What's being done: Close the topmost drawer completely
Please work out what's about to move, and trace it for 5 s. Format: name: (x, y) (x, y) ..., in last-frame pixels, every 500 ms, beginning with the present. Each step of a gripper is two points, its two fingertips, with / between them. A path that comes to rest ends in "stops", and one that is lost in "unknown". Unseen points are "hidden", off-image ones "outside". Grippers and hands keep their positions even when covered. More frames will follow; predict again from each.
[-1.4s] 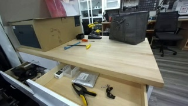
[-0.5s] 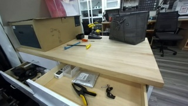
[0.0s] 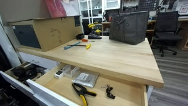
white-fronted wooden drawer: (92, 89) (92, 89) (92, 89) (92, 89) (92, 89) (92, 89) (92, 89) (93, 89) (96, 88) (99, 87) (102, 84)
gripper: outside (20, 44)/(14, 41) (28, 59)/(23, 56) (32, 77)/(30, 75) (31, 93)/(31, 93) (38, 100)/(38, 100) (46, 102)/(46, 102) (54, 97)/(54, 97) (59, 95)/(59, 95) (70, 84)/(70, 84) (78, 76)/(78, 76)

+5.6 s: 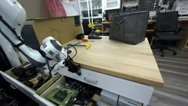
gripper: (80, 74)/(80, 74) (70, 76)/(70, 76) (64, 69)/(64, 69) (59, 66)/(59, 66) (62, 70)/(62, 71) (66, 74)/(66, 74) (66, 74)/(66, 74) (63, 73)/(63, 73) (50, 86)/(50, 86) (44, 93)/(44, 93) (39, 93)/(39, 93)

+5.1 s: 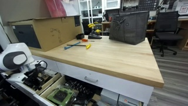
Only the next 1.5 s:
gripper: (41, 89)/(41, 89) (45, 74)/(45, 74) (49, 62)/(49, 62) (46, 53)/(46, 53)

